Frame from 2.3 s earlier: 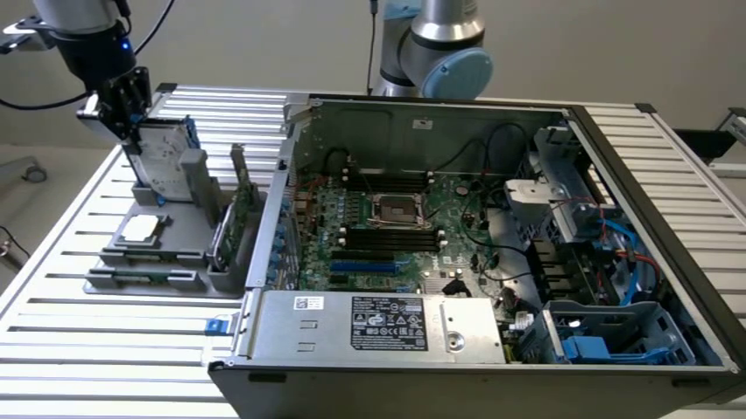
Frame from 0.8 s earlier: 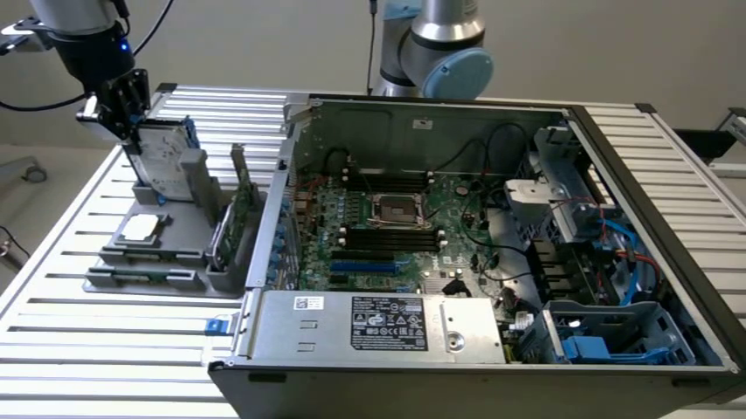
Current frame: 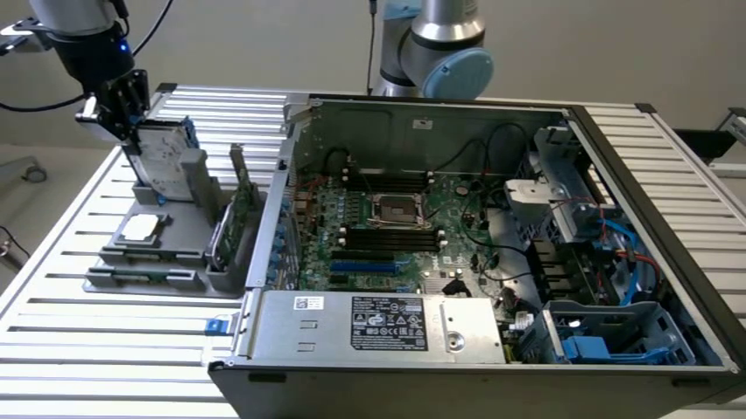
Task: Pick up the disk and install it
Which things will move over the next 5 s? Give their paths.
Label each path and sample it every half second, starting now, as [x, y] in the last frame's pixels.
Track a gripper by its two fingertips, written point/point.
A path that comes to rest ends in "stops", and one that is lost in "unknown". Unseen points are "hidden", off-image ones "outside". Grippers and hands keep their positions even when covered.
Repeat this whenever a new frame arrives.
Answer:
hard disk in blue caddy: [167, 161] [167, 161] [167, 161] [167, 161] [167, 161] [167, 161] [167, 161] [166, 159] [165, 156] [161, 147] [157, 136]
gripper: [143, 145]/[136, 155] [143, 145]/[136, 155] [143, 145]/[136, 155] [143, 146]/[136, 155] [142, 146]/[135, 156] [142, 146]/[135, 156] [142, 146]/[135, 156] [142, 146]/[135, 156] [140, 142]/[133, 151] [135, 132]/[128, 142] [130, 122]/[123, 131]

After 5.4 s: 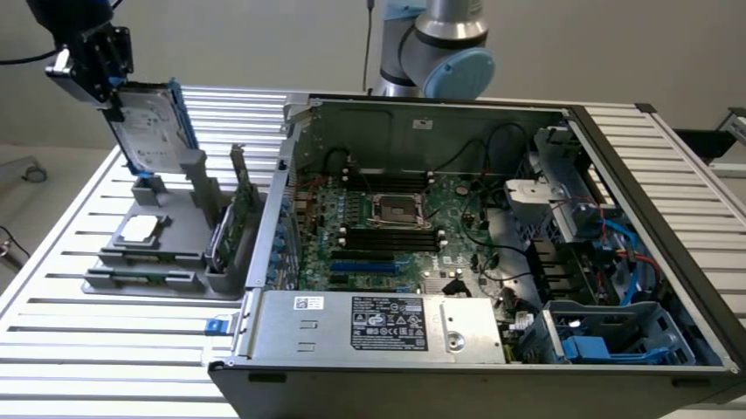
hard disk in blue caddy: [153, 127] [148, 113] [147, 99] [151, 84] [156, 69] [161, 54] [170, 38] [182, 24] [197, 13] [214, 9] [231, 6]
gripper: [126, 110]/[118, 120] [120, 96]/[112, 105] [117, 81]/[108, 90] [120, 65]/[111, 74] [124, 48]/[115, 57] [130, 31]/[121, 39] [137, 12]/[129, 20] outside/[136, 0] outside outside outside

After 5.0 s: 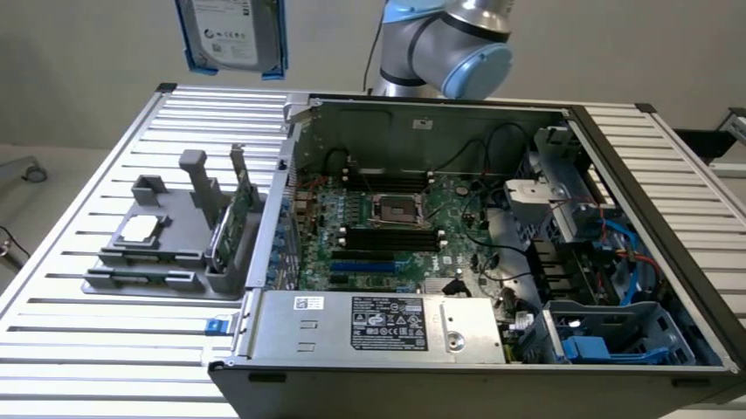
hard disk in blue caddy: [231, 6] [249, 8] [268, 10] [287, 13] [307, 17] [327, 20] [347, 24] [368, 29] [388, 33] [409, 37] [430, 42]
gripper: outside outside outside outside outside outside outside outside outside/[349, 2] outside/[370, 6] outside/[395, 9]

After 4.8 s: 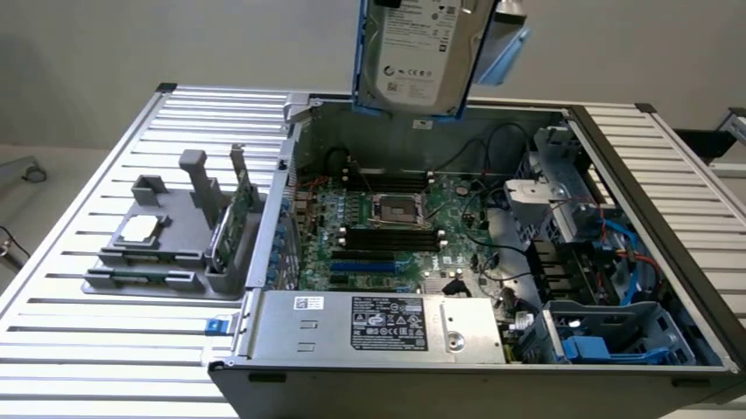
hard disk in blue caddy: [421, 40] [443, 46] [464, 53] [485, 60] [511, 68] [540, 74] [568, 80] [596, 87] [619, 95] [642, 103] [661, 109]
gripper: outside/[385, 8] [407, 3]/[409, 13] [426, 10]/[428, 21] [445, 18]/[449, 29] [470, 24]/[476, 36] [498, 29]/[505, 42] [527, 34]/[536, 48] [554, 40]/[565, 55] [578, 46]/[591, 62] [598, 54]/[612, 71] [622, 63]/[638, 81]

